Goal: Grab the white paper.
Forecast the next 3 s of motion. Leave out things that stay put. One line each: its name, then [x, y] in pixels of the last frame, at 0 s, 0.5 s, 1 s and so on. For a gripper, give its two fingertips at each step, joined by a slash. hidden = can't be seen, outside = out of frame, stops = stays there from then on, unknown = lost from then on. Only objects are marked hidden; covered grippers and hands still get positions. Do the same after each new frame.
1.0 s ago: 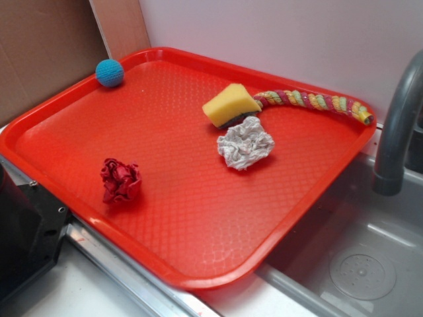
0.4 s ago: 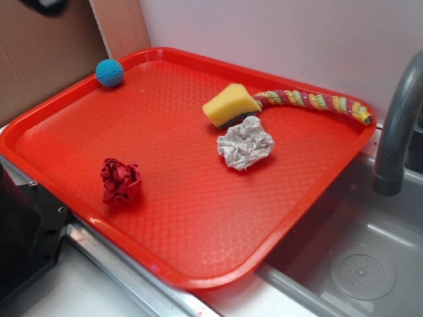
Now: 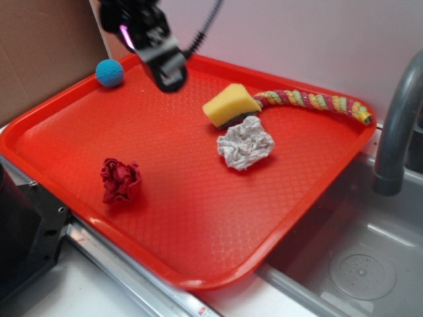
crumpled white paper: [245, 143] [247, 143] [246, 142] [205, 111] [144, 62] hidden hidden
robot's right gripper: [140, 42]/[166, 67] [226, 113]/[248, 149] [241, 144]/[259, 173] [230, 158]/[240, 171] [152, 77]/[166, 82] outside outside

